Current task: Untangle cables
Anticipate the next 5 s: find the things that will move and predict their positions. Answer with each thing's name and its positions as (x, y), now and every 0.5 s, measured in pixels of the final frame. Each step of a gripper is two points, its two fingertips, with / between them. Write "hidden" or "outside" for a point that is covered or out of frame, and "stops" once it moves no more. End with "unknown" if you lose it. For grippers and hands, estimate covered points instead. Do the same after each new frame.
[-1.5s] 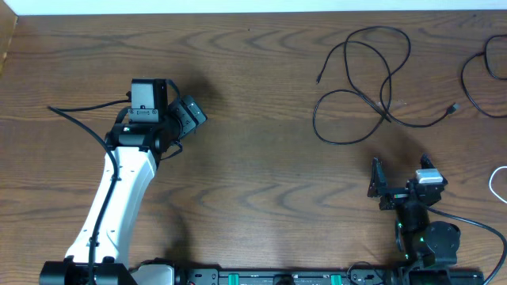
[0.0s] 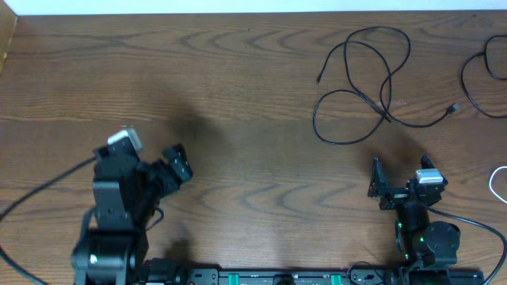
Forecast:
robot's left gripper: (146, 164)/(183, 147) (155, 182)/(188, 168) (156, 182)/(188, 170) (153, 168)/(189, 162) (152, 163)/(192, 162) (156, 159)/(196, 162) stops

